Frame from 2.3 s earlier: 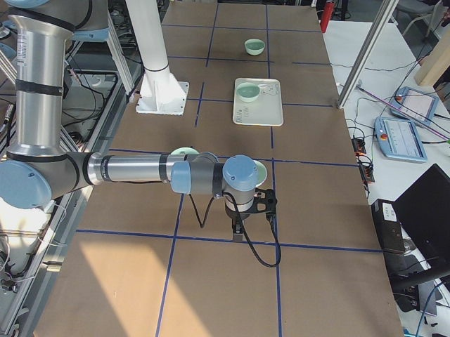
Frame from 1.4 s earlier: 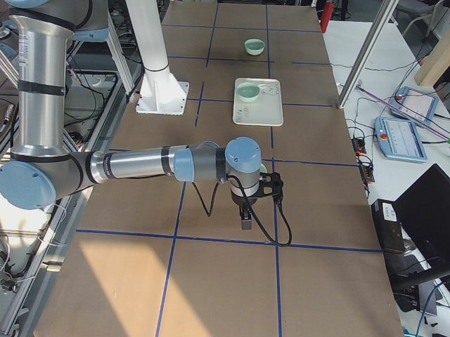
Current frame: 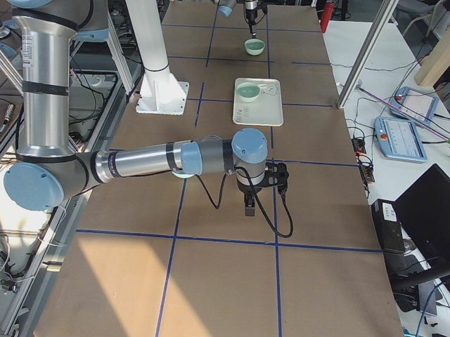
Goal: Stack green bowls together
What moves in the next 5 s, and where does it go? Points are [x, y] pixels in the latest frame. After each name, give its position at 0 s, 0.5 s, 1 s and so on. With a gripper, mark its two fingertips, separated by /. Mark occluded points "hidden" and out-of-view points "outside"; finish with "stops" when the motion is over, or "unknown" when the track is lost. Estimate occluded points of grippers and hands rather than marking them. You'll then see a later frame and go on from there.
light green bowl: [255, 47] [255, 47] [253, 46] [261, 37] [267, 36] [268, 43] [270, 49] [270, 52] [268, 55] [262, 65] [255, 74]
light green bowl: hidden [252, 173] [252, 173] [252, 173] [252, 173] [252, 173] [252, 173] [251, 173] [251, 171] [257, 163] [262, 155]
left gripper: [250, 216]/[250, 210] [253, 211]/[253, 205] [255, 208]/[255, 203] [259, 200]/[259, 194] [260, 195]/[260, 189] [257, 194]/[258, 187] [255, 193]/[256, 185] [253, 189]/[254, 183] [252, 185]/[253, 182] [257, 176]/[258, 174] [263, 168]/[264, 165]
right gripper: [253, 36]/[255, 39] [252, 40]/[253, 44] [251, 40]/[252, 42] [258, 32]/[259, 34] [262, 31]/[263, 33] [262, 37]/[264, 40] [263, 44]/[265, 47] [262, 48]/[264, 50] [260, 50]/[262, 52] [255, 59]/[257, 61] [249, 68]/[251, 70]

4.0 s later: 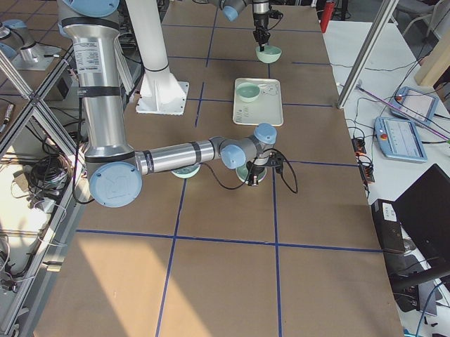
light green bowl: [269, 54] [262, 64] [256, 73] [250, 83] [249, 85] [248, 88] stops
light green bowl: [251, 172] [256, 164] [262, 156] [267, 148] [265, 128] [264, 107] [259, 91] [247, 88] stops
left gripper: [251, 185]/[252, 183] [257, 177]/[258, 174] [262, 169]/[263, 166] [268, 161]/[269, 158] [265, 140]/[266, 138] [262, 120]/[263, 117] [256, 103]/[258, 100] [244, 96]/[246, 94] [241, 95]/[243, 93] [243, 96]/[245, 92] [244, 95]/[247, 91]
right gripper: [261, 49]/[263, 51] [255, 58]/[257, 60] [250, 67]/[252, 69] [244, 76]/[246, 78] [251, 64]/[254, 67] [259, 53]/[262, 56] [266, 41]/[269, 44] [273, 28]/[275, 31] stops

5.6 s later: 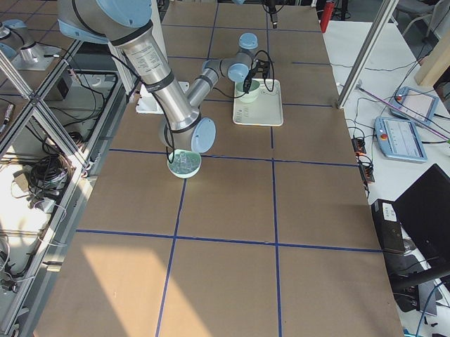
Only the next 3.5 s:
left gripper: [245, 93]/[248, 88] [260, 126]/[265, 122] [275, 159]/[281, 155] [290, 192]/[298, 189] [288, 235]/[296, 232] [274, 255]/[278, 251] [261, 268]/[261, 263] [253, 266]/[253, 261]

